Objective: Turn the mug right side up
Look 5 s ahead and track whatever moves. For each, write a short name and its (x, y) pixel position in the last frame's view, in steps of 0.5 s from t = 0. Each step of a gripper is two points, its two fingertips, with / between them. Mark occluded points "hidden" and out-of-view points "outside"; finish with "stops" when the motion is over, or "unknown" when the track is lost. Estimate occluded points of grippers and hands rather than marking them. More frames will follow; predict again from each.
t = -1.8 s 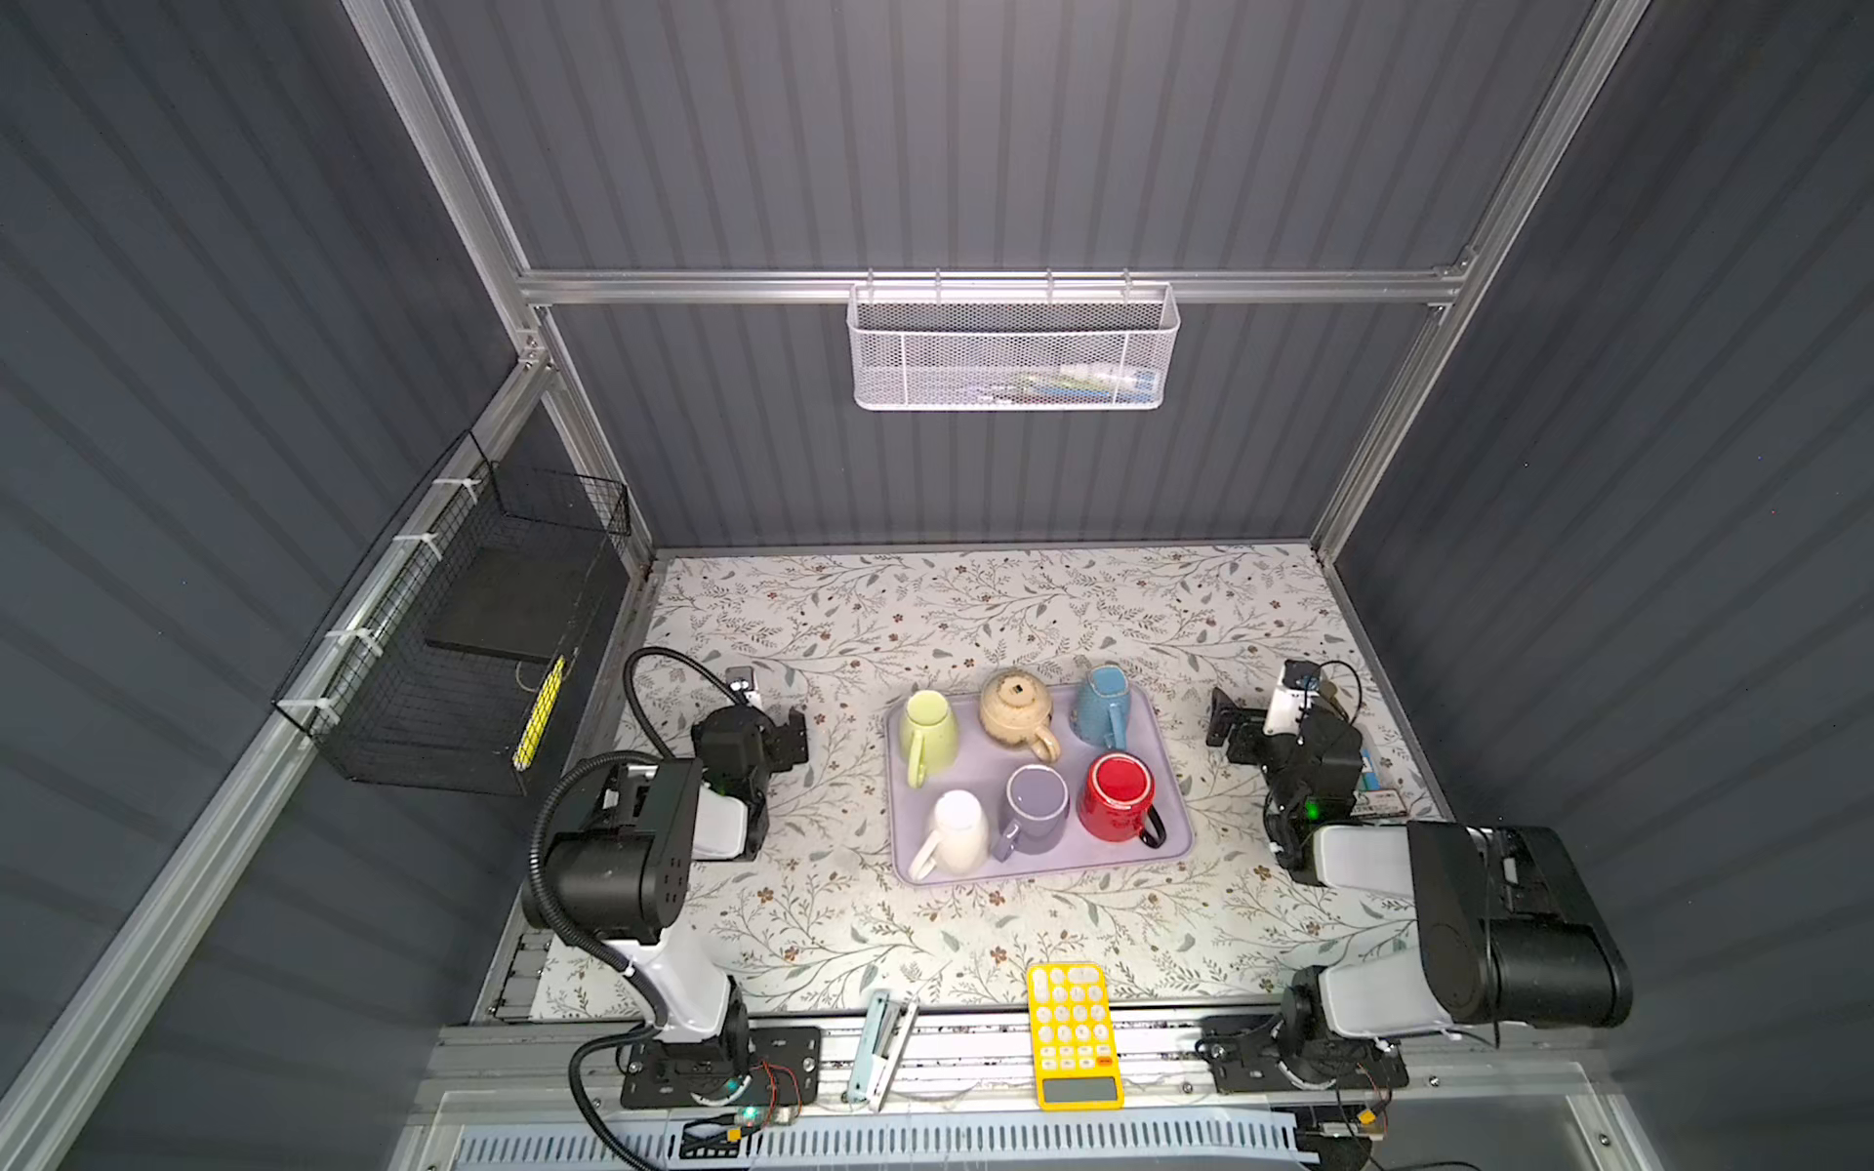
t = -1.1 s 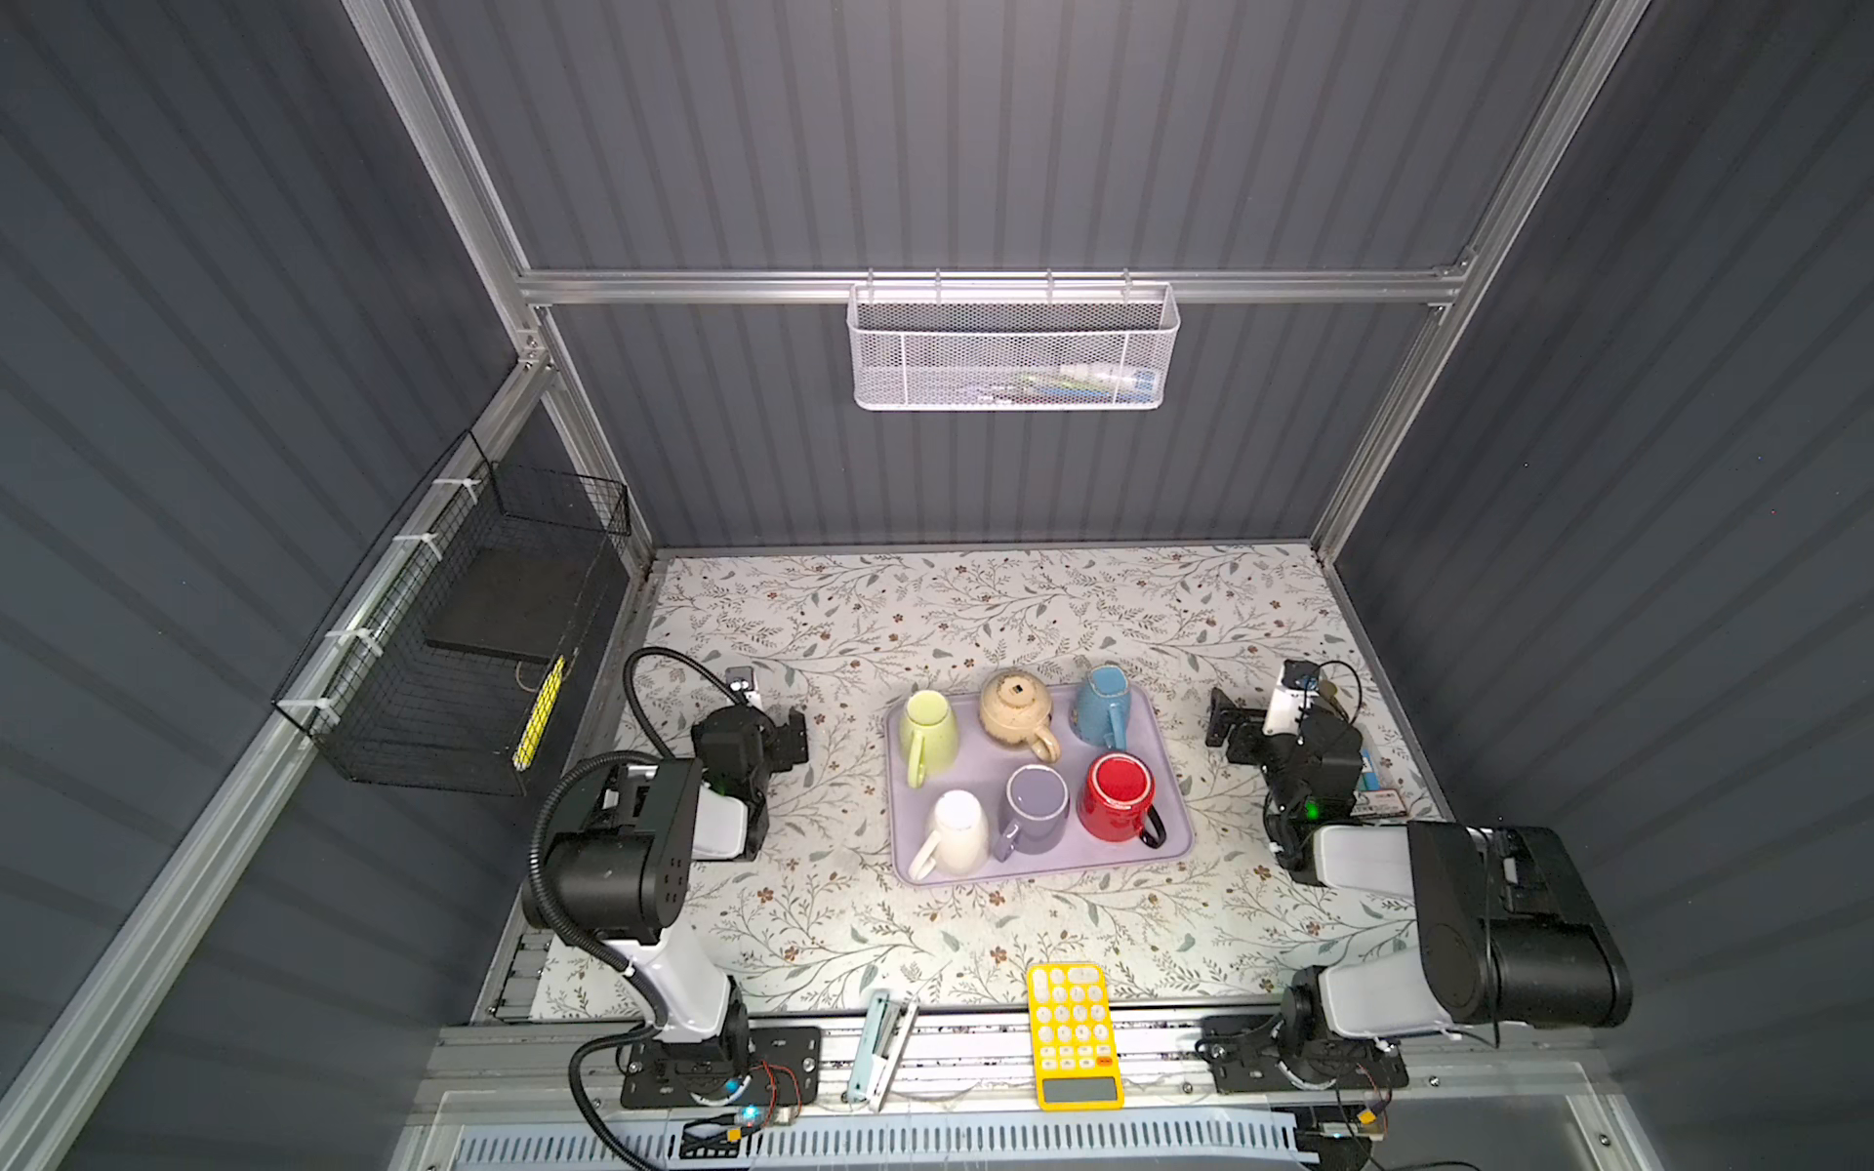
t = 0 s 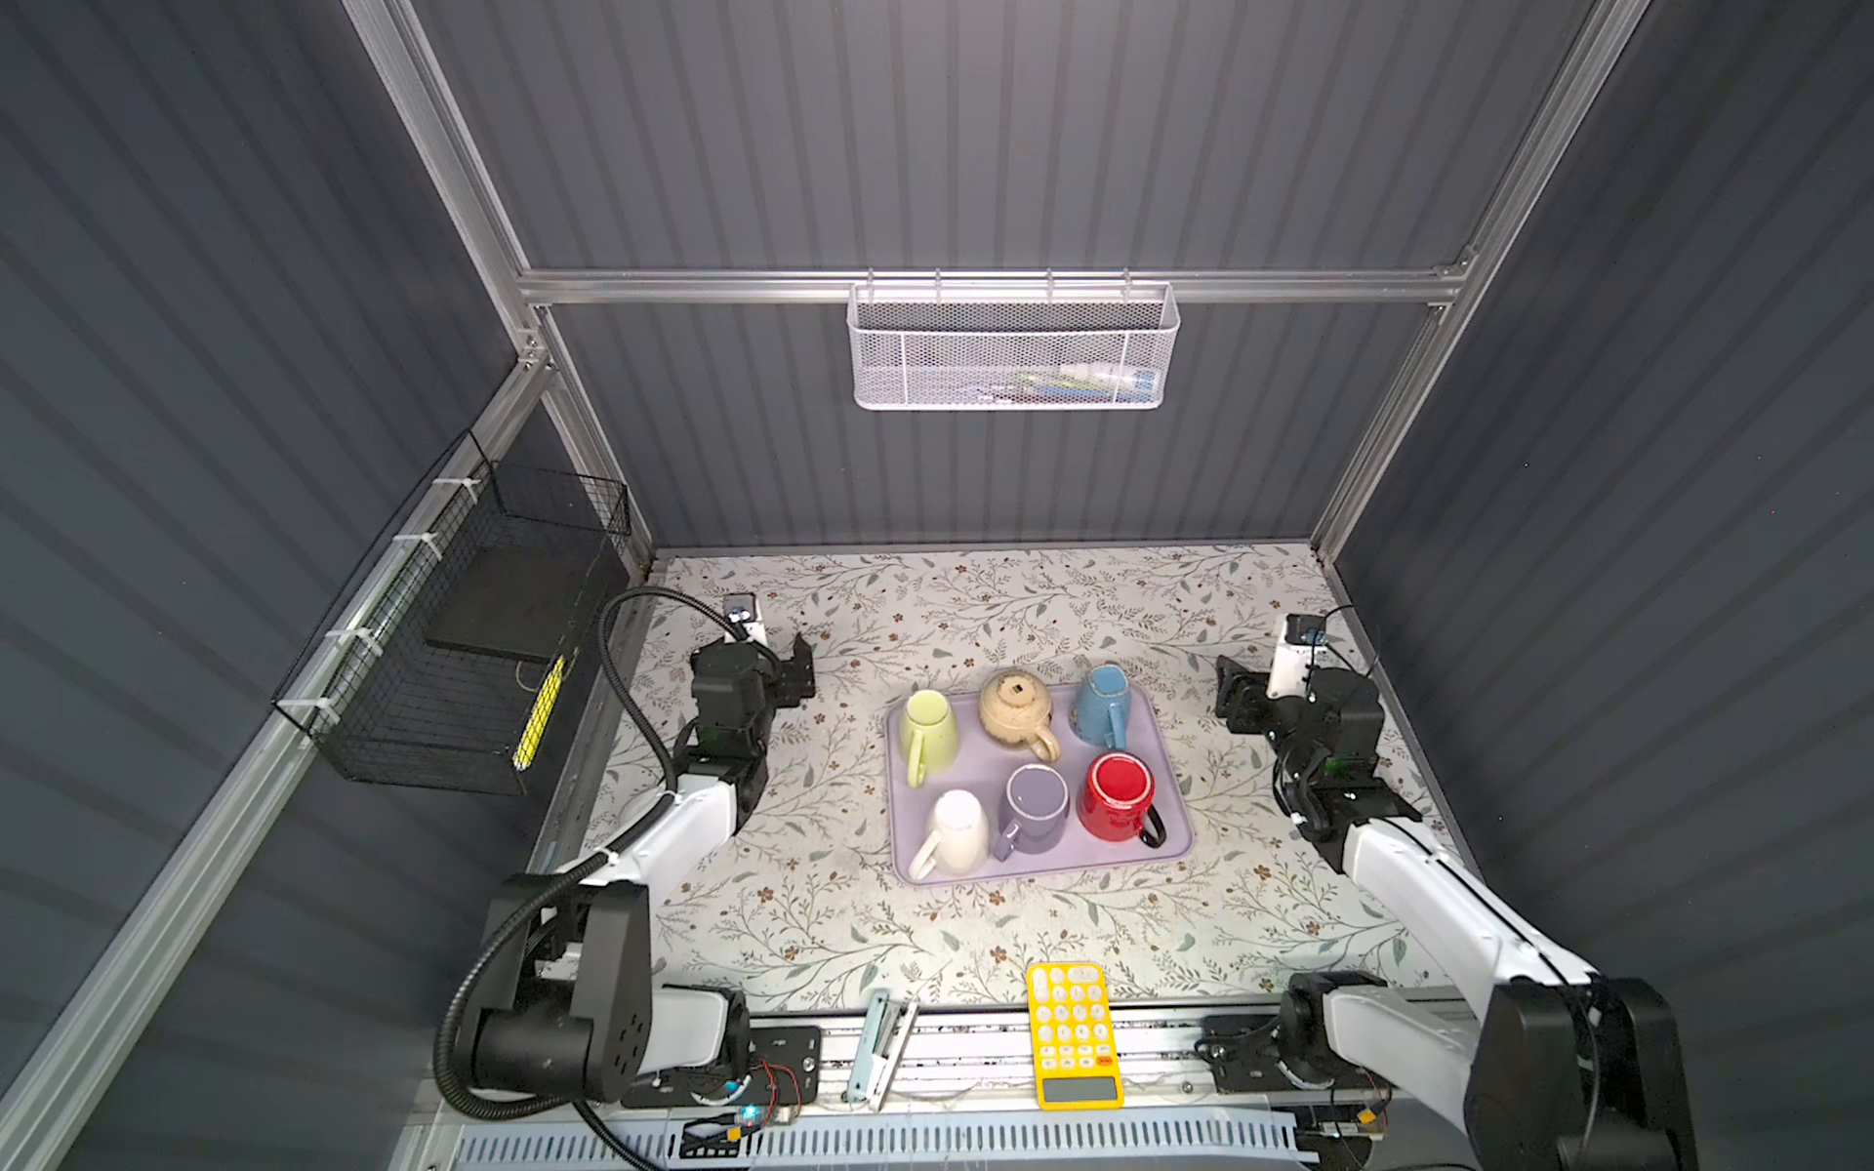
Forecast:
red mug: (1119, 796) (1119, 796) (1119, 796) (1119, 796) (1118, 796) (1116, 794) (1121, 786) (1128, 773) (1124, 749) (1121, 694) (1114, 662)
robot's left gripper: (730, 642)/(800, 639) (801, 612)/(869, 623) (854, 648)/(913, 674) (859, 670)/(916, 699) (855, 662)/(915, 692) (852, 663)/(912, 693) (853, 663)/(912, 691) (878, 623)/(934, 649) (892, 630)/(944, 650) (908, 649)/(958, 665) (936, 652)/(983, 665)
robot's right gripper: (1220, 658)/(1270, 657) (1163, 712)/(1203, 702) (1150, 803)/(1179, 785) (1148, 828)/(1174, 806) (1143, 839)/(1162, 822) (1144, 829)/(1152, 820) (1149, 815)/(1155, 809) (1155, 805)/(1162, 799) (1149, 781)/(1156, 776) (1138, 729)/(1144, 725) (1128, 703)/(1134, 699)

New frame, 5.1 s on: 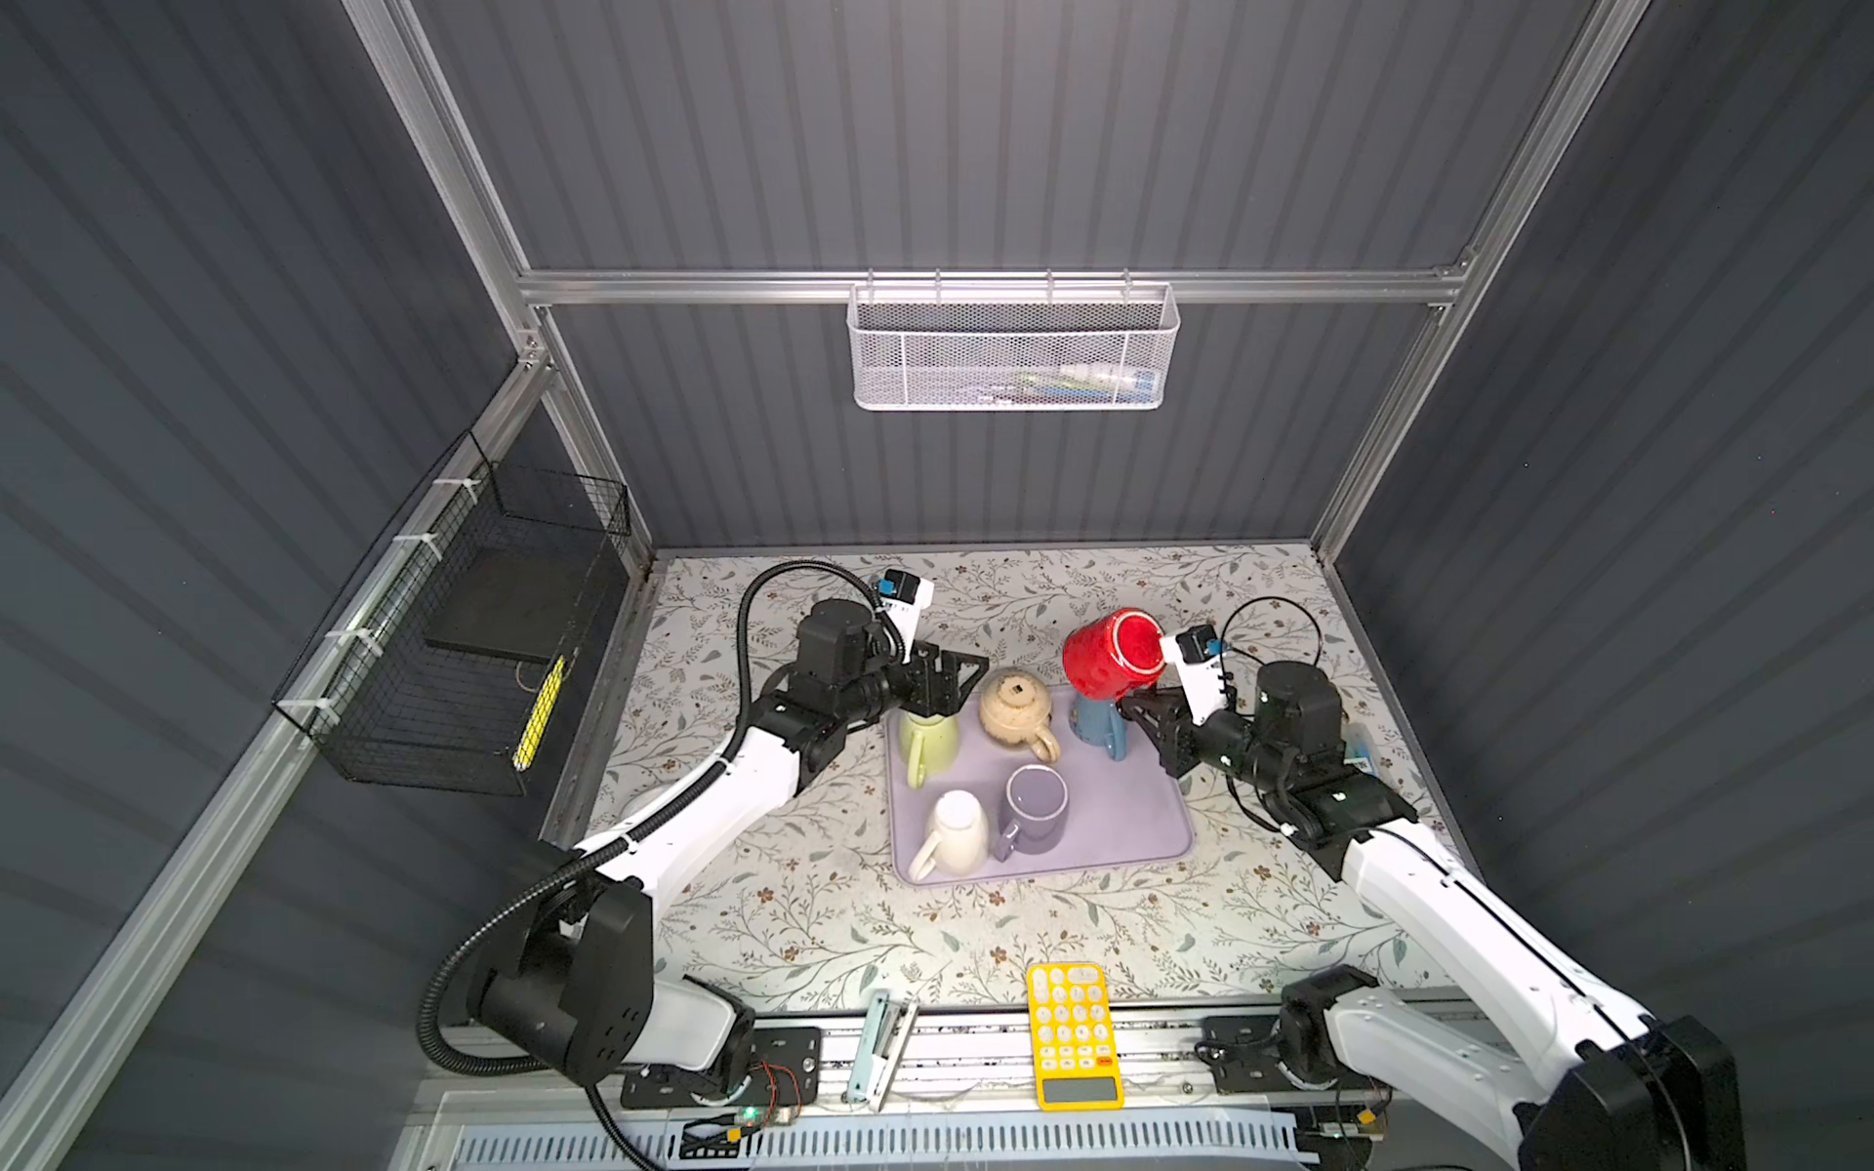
red mug: (1113, 656) (1105, 645) (1092, 638) (1081, 635) (1072, 629) (1072, 629) (1069, 638) (1016, 626) (963, 626) (897, 621) (846, 613)
robot's left gripper: (942, 652)/(988, 665) (981, 647)/(1020, 659) (1017, 658)/(1047, 669) (1039, 648)/(1056, 654) (1052, 641)/(1060, 645) (1053, 638)/(1057, 640) (1057, 637)/(1059, 638) (1011, 623)/(1012, 623) (967, 629)/(971, 630) (911, 617)/(916, 618) (853, 605)/(858, 606)
robot's right gripper: (1126, 698)/(1132, 694) (1114, 689)/(1119, 685) (1098, 684)/(1103, 680) (1084, 685)/(1088, 681) (1075, 678)/(1077, 675) (1066, 679)/(1068, 676) (1064, 685)/(1068, 678) (1069, 683)/(1073, 675) (1085, 671)/(1098, 663) (1105, 690)/(1125, 682) (1109, 694)/(1131, 686)

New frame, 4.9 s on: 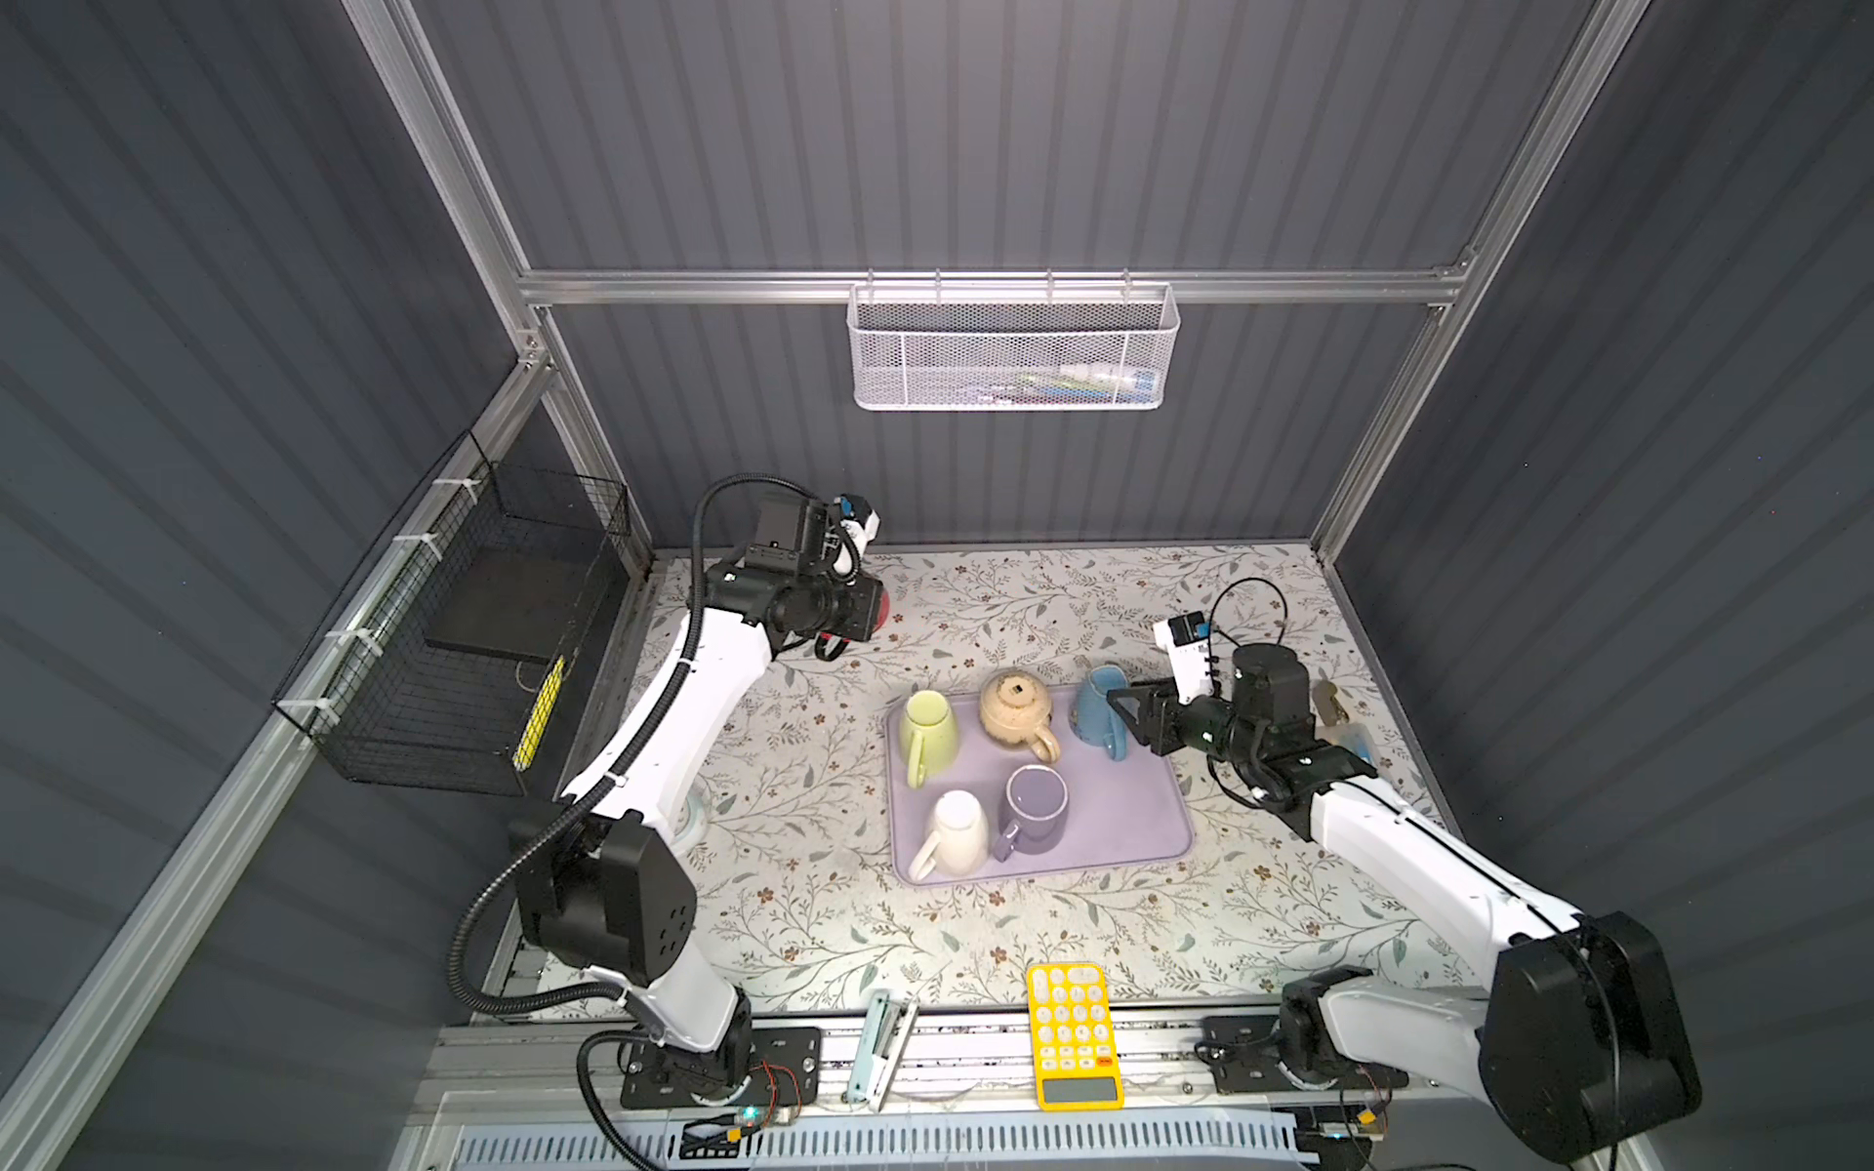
red mug: (852, 612) (820, 618) (788, 625) stops
robot's left gripper: (868, 602)/(873, 604) (821, 610)/(826, 611) (804, 619)/(809, 620) (798, 632)/(803, 633) (797, 630)/(802, 631) (788, 626)/(809, 630) (774, 590)/(805, 596) (805, 566)/(844, 579) (818, 618)/(858, 634) (845, 665)/(881, 680) (854, 661)/(888, 676)
robot's right gripper: (1109, 693)/(1130, 685) (1110, 697)/(1131, 690) (1109, 701)/(1130, 695) (1108, 706)/(1127, 702) (1105, 711)/(1124, 708) (1107, 715)/(1126, 712) (1116, 719)/(1138, 715) (1115, 719)/(1139, 713) (1108, 735)/(1132, 729) stops

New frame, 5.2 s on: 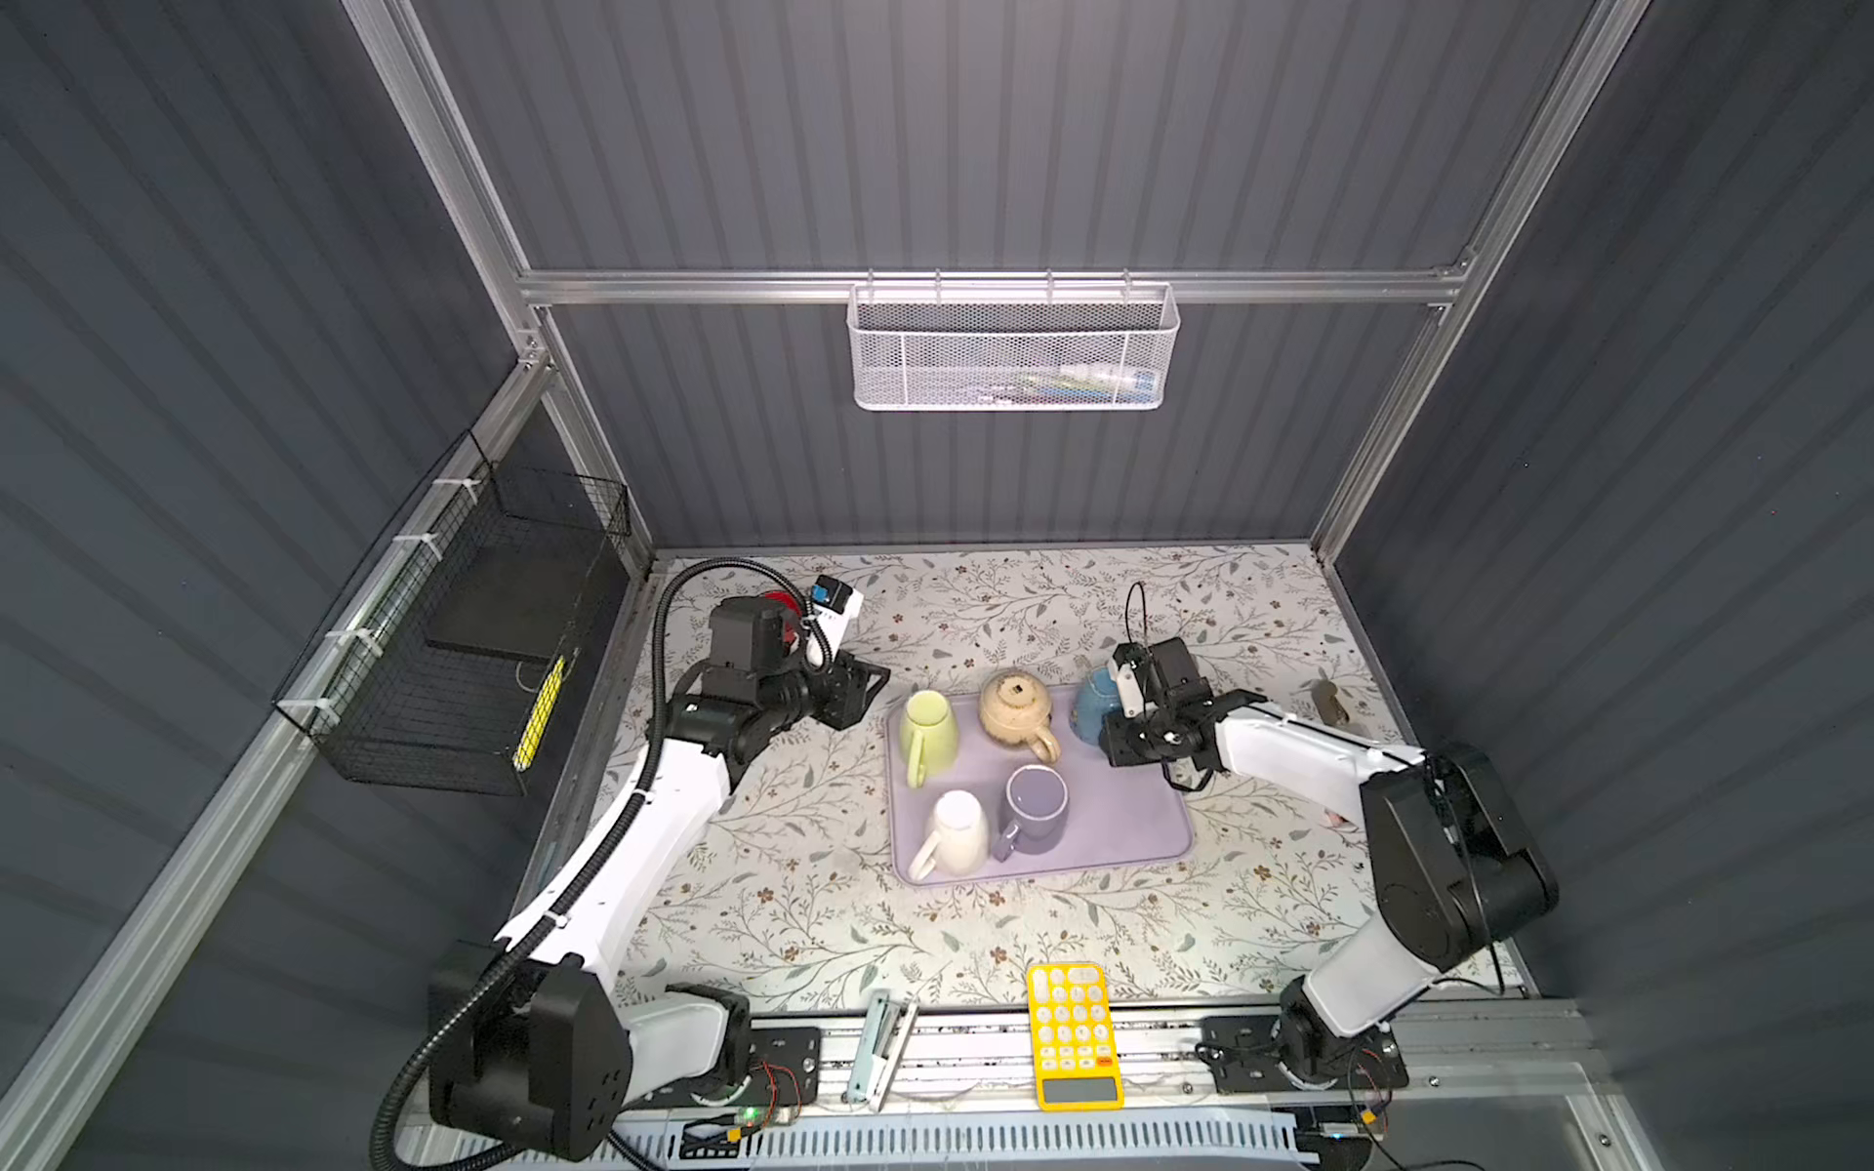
blue mug: (1101, 706) (1101, 706) (1101, 706) (1101, 706) (1103, 698) (1107, 681) (1109, 664) (1101, 649) (1094, 638) (1088, 631) (1083, 626)
robot's left gripper: (855, 660)/(888, 675) (855, 660)/(888, 675) (855, 660)/(887, 675) (855, 662)/(887, 677) (856, 662)/(886, 676) (853, 659)/(883, 670) (864, 652)/(893, 658) (891, 654)/(921, 660) (959, 657)/(986, 665) (999, 643)/(1023, 651) (1029, 631)/(1048, 638)
robot's right gripper: (1100, 737)/(1123, 734) (1100, 744)/(1120, 741) (1106, 741)/(1113, 740) (1106, 741)/(1114, 740) (1105, 742)/(1113, 740) (1105, 716)/(1113, 715) (1106, 706)/(1113, 705) (1096, 690)/(1102, 689) (1086, 681)/(1091, 679) (1079, 674)/(1082, 672) (1073, 673)/(1076, 672)

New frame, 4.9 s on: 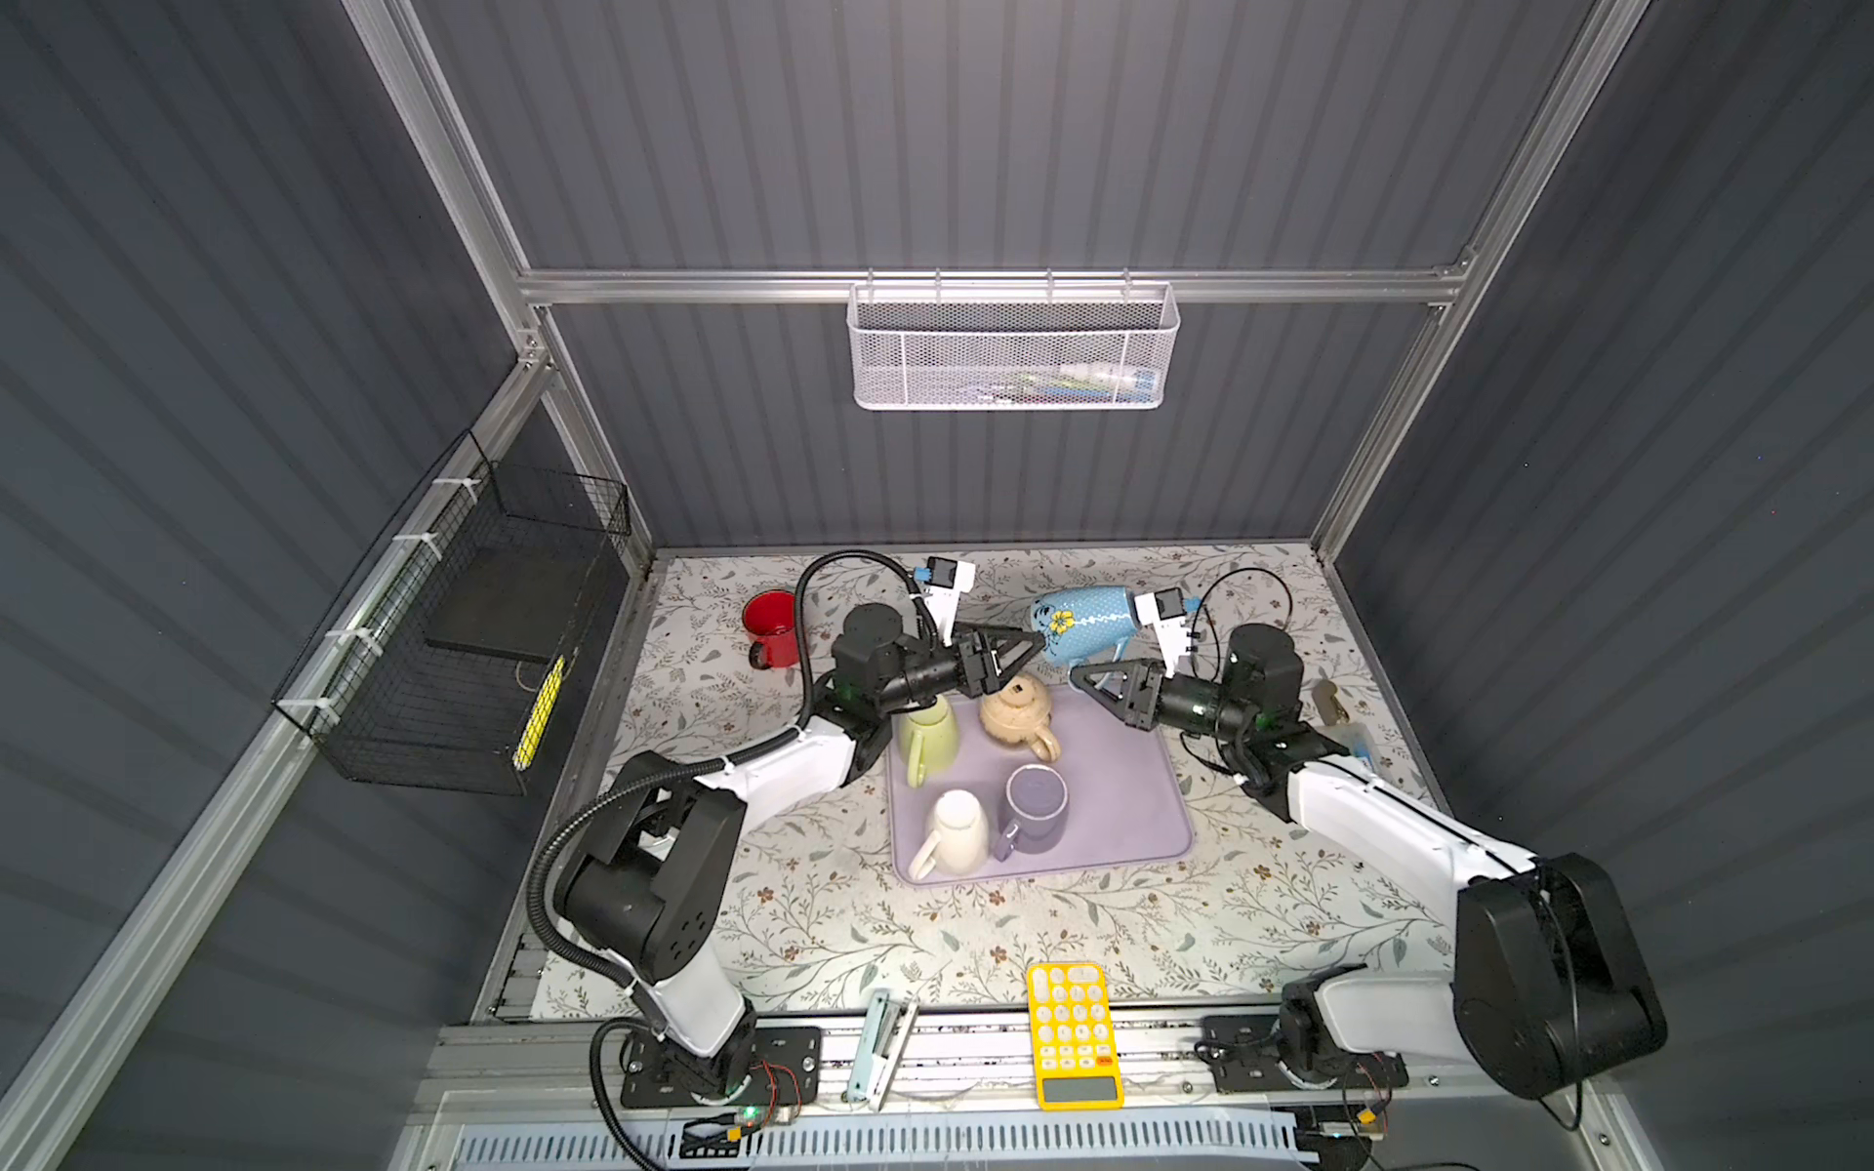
blue mug: (1083, 626) (1081, 624) (1075, 618) (1075, 620) (1068, 620) (1058, 619) (1049, 618) (1020, 620) (985, 623) (930, 606) (873, 587)
robot's left gripper: (1025, 635)/(1045, 641) (1044, 616)/(1060, 623) (1053, 617)/(1066, 624) (1060, 619)/(1068, 624) (1068, 624)/(1070, 626) (1067, 623)/(1069, 625) (1052, 617)/(1053, 618) (1024, 615)/(1026, 616) (998, 627)/(1002, 628) (945, 607)/(950, 609) (888, 586)/(893, 587)

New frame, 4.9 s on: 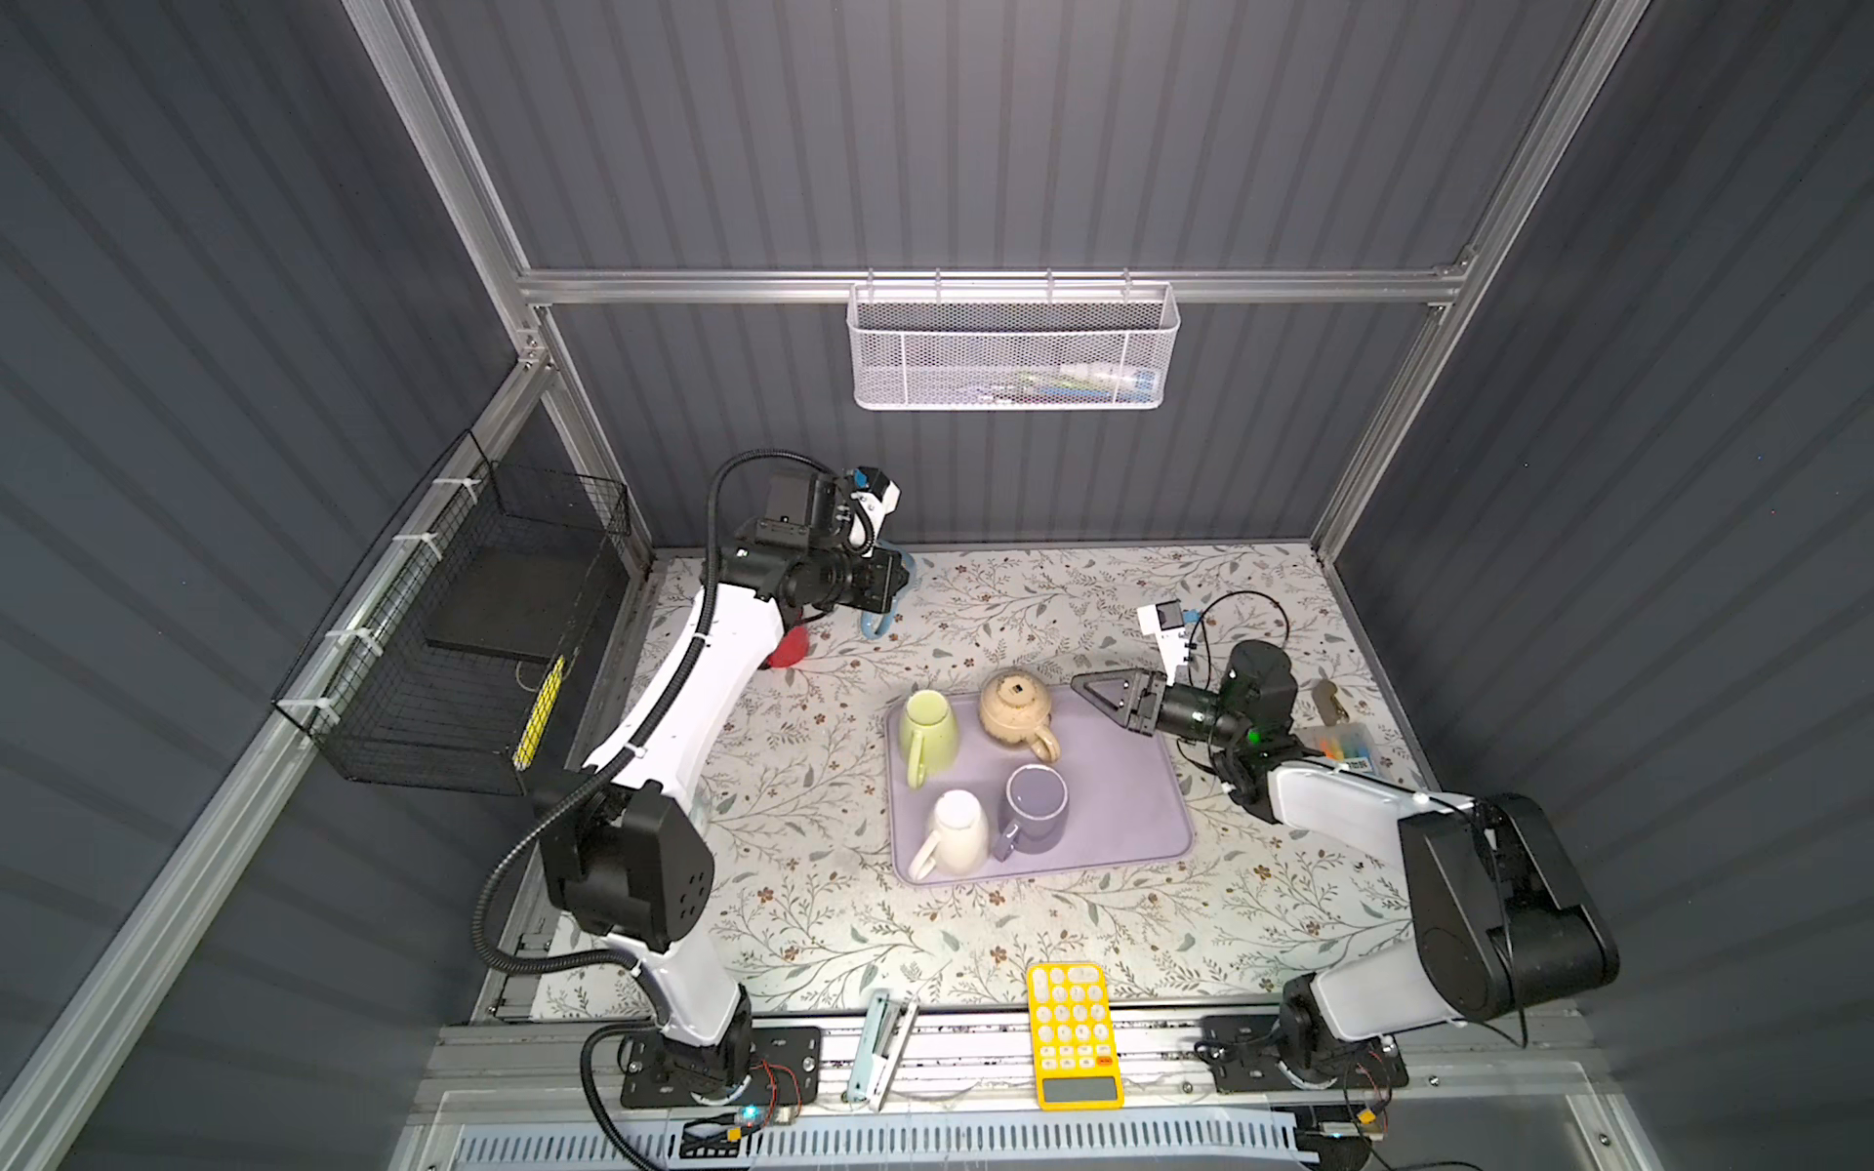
blue mug: (879, 588) (858, 583) (848, 601) (843, 614) stops
robot's left gripper: (902, 578)/(907, 579) (883, 577)/(889, 578) (869, 599)/(874, 601) (865, 617)/(870, 619) (862, 624)/(867, 625) (858, 625)/(863, 627) (856, 628)/(862, 630) (847, 625)/(862, 628) (845, 620)/(867, 625) (841, 595)/(873, 601) (831, 576)/(871, 586)

